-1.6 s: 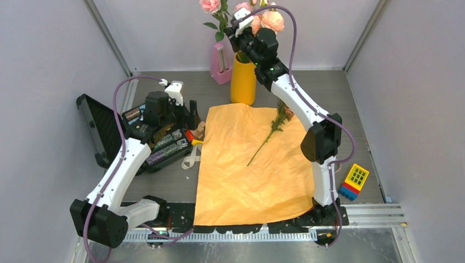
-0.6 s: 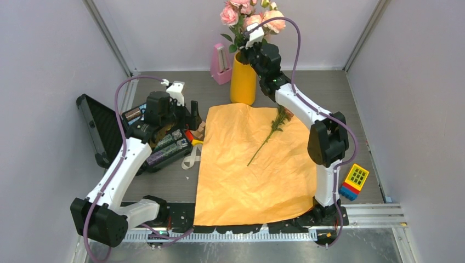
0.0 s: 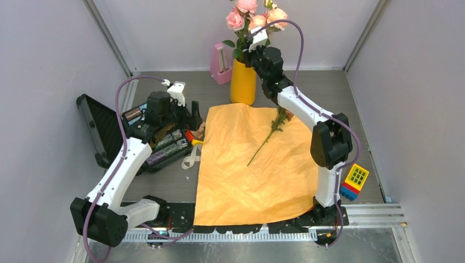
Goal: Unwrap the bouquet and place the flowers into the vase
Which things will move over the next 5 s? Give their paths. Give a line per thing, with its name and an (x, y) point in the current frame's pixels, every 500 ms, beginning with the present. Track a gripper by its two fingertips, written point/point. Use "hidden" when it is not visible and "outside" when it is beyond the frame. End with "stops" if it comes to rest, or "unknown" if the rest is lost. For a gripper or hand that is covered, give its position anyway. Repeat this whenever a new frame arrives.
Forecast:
pink rose stem: (238, 26) (235, 28) (232, 30) stops
robot's right gripper: (243, 47)/(245, 46) (243, 48)/(248, 46) (240, 51)/(253, 45) (239, 55)/(255, 47) (242, 61)/(258, 52) (258, 82)/(275, 76) (285, 100)/(302, 103) (284, 111)/(295, 116) (279, 119)/(288, 125) (276, 118)/(284, 123) (275, 118)/(281, 122)

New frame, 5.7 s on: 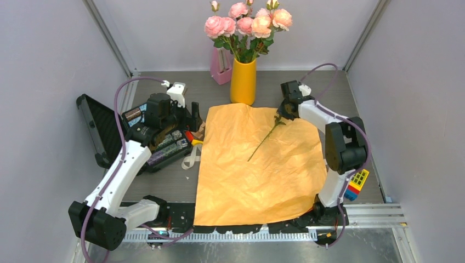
brown rose stem: (275, 120) (272, 90) (268, 61) (264, 31) (255, 14) (252, 8) (250, 12) (247, 20) (244, 27) (243, 30) (242, 32)
robot's right gripper: (282, 115)/(282, 115) (299, 86)/(299, 87) (286, 62)/(287, 62) (261, 32)/(262, 32) (250, 4)/(250, 3) outside (247, 5)/(247, 5) (245, 17)/(245, 17) (245, 32)/(246, 32) (246, 38)/(247, 38) (247, 46)/(247, 46)

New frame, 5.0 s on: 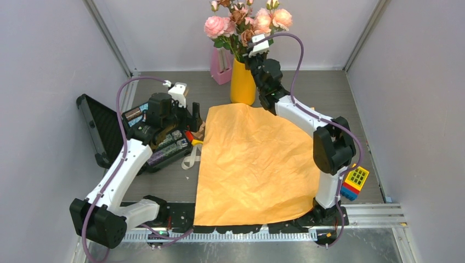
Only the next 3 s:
robot's left gripper: (181, 117)/(202, 121) (181, 117)/(202, 121) (181, 117)/(202, 121) (181, 117)/(202, 121) (181, 117)/(201, 121) (168, 116)/(191, 117) (149, 114)/(174, 111)
robot's right gripper: (247, 45)/(247, 45) (247, 52)/(247, 52) (245, 57)/(251, 56) (243, 60)/(257, 56) (245, 65)/(264, 60) (267, 75)/(288, 72) (317, 92)/(340, 98)

